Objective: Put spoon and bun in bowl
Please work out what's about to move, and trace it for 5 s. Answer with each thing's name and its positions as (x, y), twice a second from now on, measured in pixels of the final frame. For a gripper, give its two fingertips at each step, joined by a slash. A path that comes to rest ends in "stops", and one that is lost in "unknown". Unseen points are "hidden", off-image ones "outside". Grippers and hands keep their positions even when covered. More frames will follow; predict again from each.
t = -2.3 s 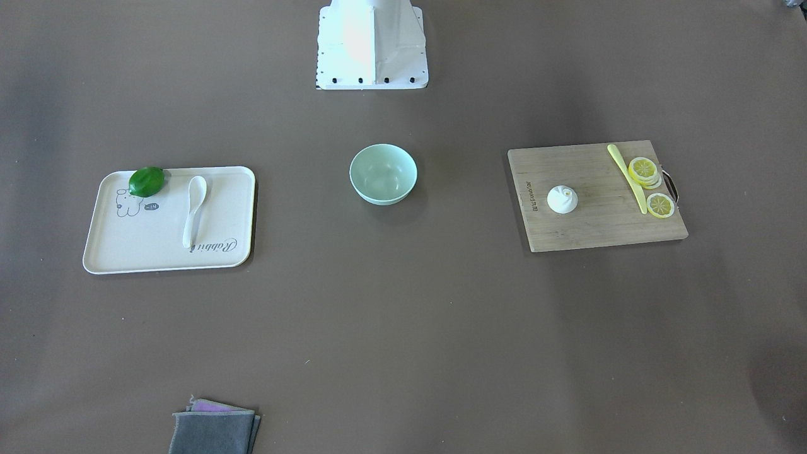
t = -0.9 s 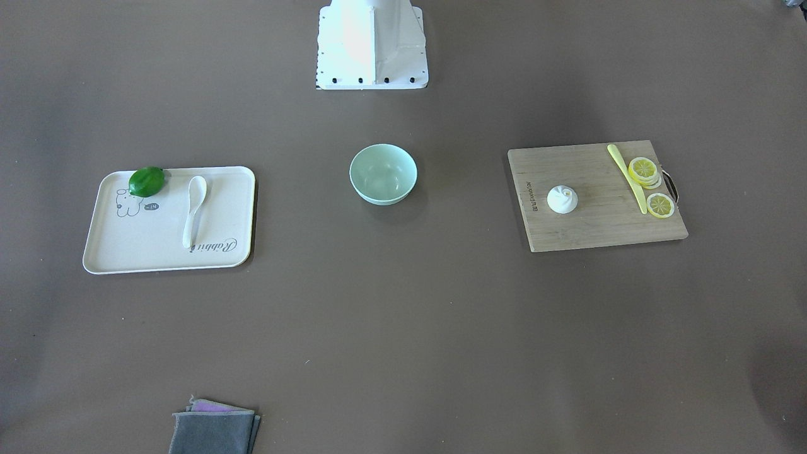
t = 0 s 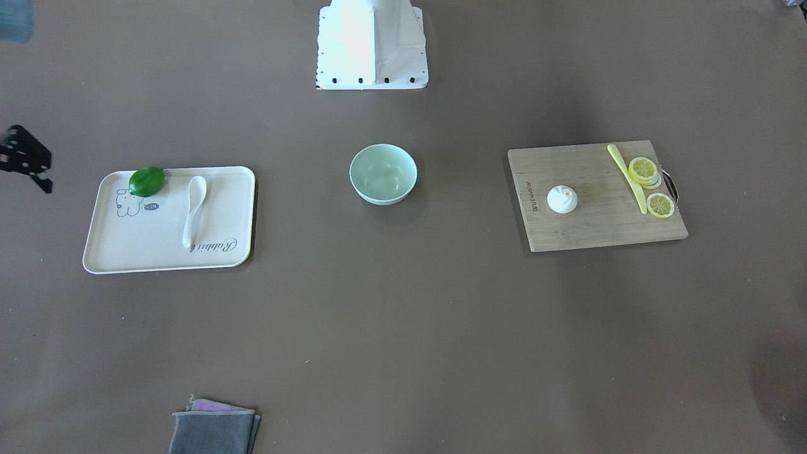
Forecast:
white spoon: (194, 211) (194, 211) (194, 211) (194, 211) (196, 209) (198, 207) (259, 196) (329, 184) (370, 180) (375, 185) (378, 188)
robot's right gripper: (39, 187)/outside (185, 213)/(133, 218) (202, 215)/(170, 217) (207, 222)/(182, 224) (203, 226)/(183, 227) (202, 225)/(193, 225) (251, 206)/(243, 206) (337, 185)/(329, 183) (368, 192)/(360, 189) (373, 192)/(358, 187) (379, 188)/(333, 177)

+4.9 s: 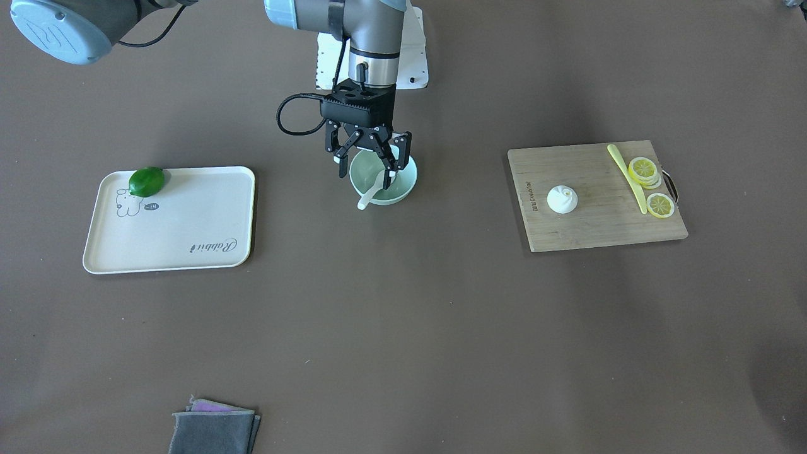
white bun: (562, 199) (562, 199) (562, 199) (562, 199) (562, 199) (561, 199) (552, 198) (497, 191) (447, 182) (417, 172) (387, 161)
robot's left gripper: outside outside/(792, 179) (735, 189)/(691, 179) (619, 188)/(578, 181) (592, 197)/(551, 194) (581, 204)/(543, 202) (562, 204)/(550, 203) (516, 200)/(511, 199) (431, 183)/(423, 181) (399, 165)/(382, 161) (442, 176)/(398, 164)
robot's right gripper: (385, 187)/(345, 177) (321, 193)/(268, 187) (173, 195)/(110, 201) (56, 184)/outside (25, 177)/outside stops

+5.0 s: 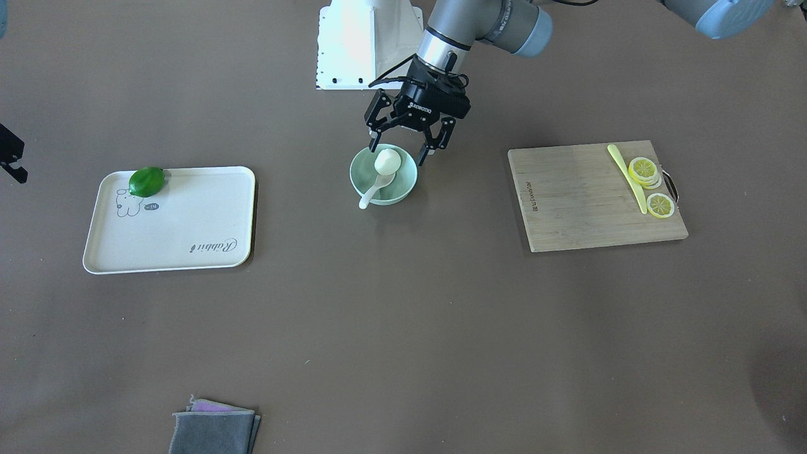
robot's left gripper: (440, 175)/(396, 163) (611, 232)/(555, 223) outside/(740, 216) outside outside outside outside outside outside outside outside
robot's right gripper: (23, 179)/outside outside outside outside outside (6, 178)/outside outside outside outside outside outside

